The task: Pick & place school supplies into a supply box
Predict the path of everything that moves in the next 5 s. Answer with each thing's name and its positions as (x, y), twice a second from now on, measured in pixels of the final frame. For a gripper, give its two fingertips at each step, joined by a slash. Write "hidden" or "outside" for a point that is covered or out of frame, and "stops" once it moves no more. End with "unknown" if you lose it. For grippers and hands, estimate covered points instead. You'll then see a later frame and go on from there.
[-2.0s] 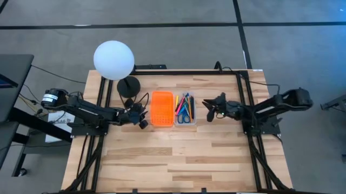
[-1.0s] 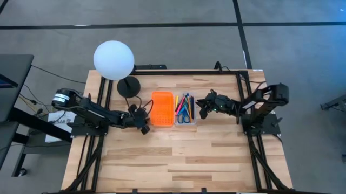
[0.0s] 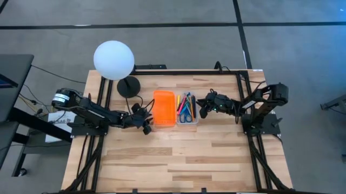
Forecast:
supply box with orange lid: (176, 108) (177, 107) (179, 106) (182, 105) (181, 106) (181, 107) (182, 107) (184, 107) (185, 109) stops
robot's left gripper: (152, 115)/(154, 118) (156, 113)/(158, 116) (161, 111)/(162, 114) (167, 107)/(168, 110) (166, 108)/(167, 111) (166, 108)/(167, 111) (168, 105)/(169, 108) (181, 107)/(182, 110) (182, 105)/(183, 108) (181, 107)/(182, 110) (181, 108)/(182, 111)

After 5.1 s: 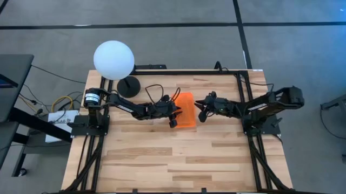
supply box with orange lid: (184, 110) (183, 111) (183, 111) (182, 112) (181, 115) (181, 118) stops
robot's left gripper: (181, 108)/(182, 111) (180, 108)/(181, 111) (180, 109)/(181, 112) (181, 109)/(182, 112) (181, 113)/(182, 116) (180, 116)/(181, 119) stops
robot's right gripper: (194, 103)/(195, 101) (189, 105)/(190, 103) (190, 106)/(191, 104) (189, 109)/(190, 108) (189, 113)/(190, 111) (189, 115)/(189, 113) (189, 117)/(189, 115) (189, 118)/(189, 117) (189, 119)/(189, 118) (189, 121)/(189, 120) (189, 122)/(189, 122)

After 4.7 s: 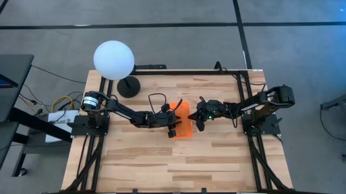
robot's left gripper: (179, 117)/(180, 120) (179, 115)/(180, 118) (178, 115)/(179, 118) (178, 115)/(179, 118) (179, 116)/(180, 119) (179, 115)/(180, 118) (178, 116)/(179, 119) (174, 117)/(175, 121) (159, 123)/(160, 127) (142, 117)/(143, 120) (136, 116)/(137, 120)
robot's right gripper: (189, 121)/(189, 121) (189, 122)/(189, 122) (189, 123)/(189, 122) (189, 123)/(189, 122) (189, 123)/(189, 122) (189, 122)/(189, 122) (189, 123)/(189, 122) (192, 122)/(192, 122) (193, 126)/(193, 126) (201, 111)/(201, 111) (207, 110)/(207, 109)

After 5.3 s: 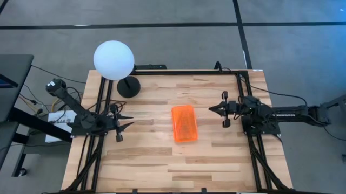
robot's left gripper: (134, 118)/(135, 121) (128, 120)/(128, 124) (131, 125)/(130, 128) (134, 115)/(134, 119) (136, 114)/(136, 117) stops
robot's right gripper: (208, 109)/(208, 109) (214, 113)/(214, 113) (217, 115)/(217, 115) (216, 112)/(216, 112) (215, 113)/(215, 113) (214, 118)/(213, 113) stops

